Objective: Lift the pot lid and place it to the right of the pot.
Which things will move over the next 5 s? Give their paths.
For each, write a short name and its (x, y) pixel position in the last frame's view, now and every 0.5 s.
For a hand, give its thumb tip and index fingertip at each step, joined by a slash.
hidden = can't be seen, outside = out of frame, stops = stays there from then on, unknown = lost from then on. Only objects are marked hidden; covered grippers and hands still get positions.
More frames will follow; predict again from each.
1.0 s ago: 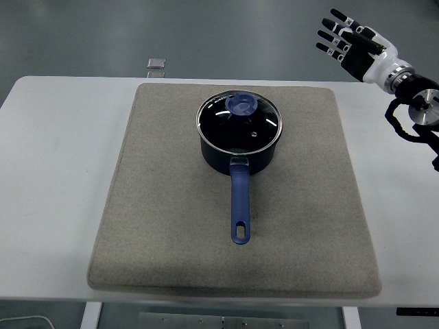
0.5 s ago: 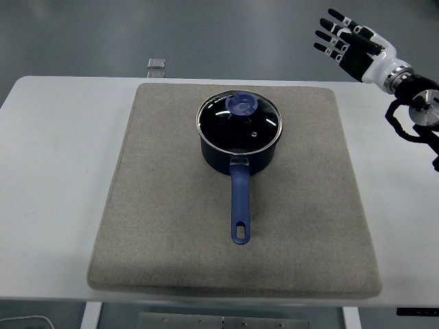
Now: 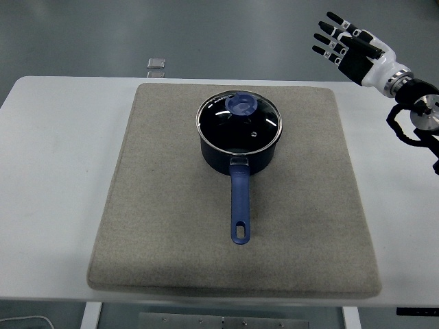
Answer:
black and white robot hand: (338, 38)/(327, 14) (330, 39)/(322, 14) (297, 33)/(299, 3) (285, 66)/(275, 28) (274, 95)/(251, 52) (264, 110)/(230, 75) (259, 117)/(224, 86) (259, 122)/(224, 92) (257, 117)/(227, 96) (255, 118)/(227, 97) (253, 116)/(226, 97)

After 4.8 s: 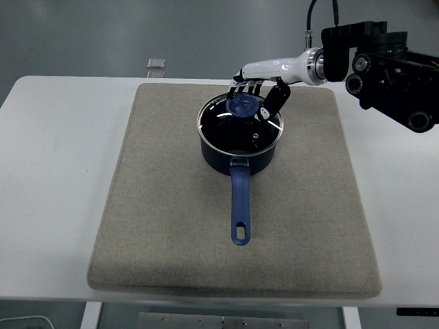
glass lid with blue knob: (240, 123) (237, 120) (242, 112) (267, 100) (297, 95) (318, 99) (321, 111) (319, 121) (316, 129) stops
black and white robot hand: (255, 118)/(228, 98) (250, 113)/(223, 94) (257, 106)/(228, 86) (278, 95)/(256, 72) (308, 90)/(289, 66) (329, 95)/(313, 71) (331, 108)/(317, 86) (327, 119)/(315, 98) (324, 127)/(311, 101) (316, 111)/(307, 76) (305, 79)/(302, 41)

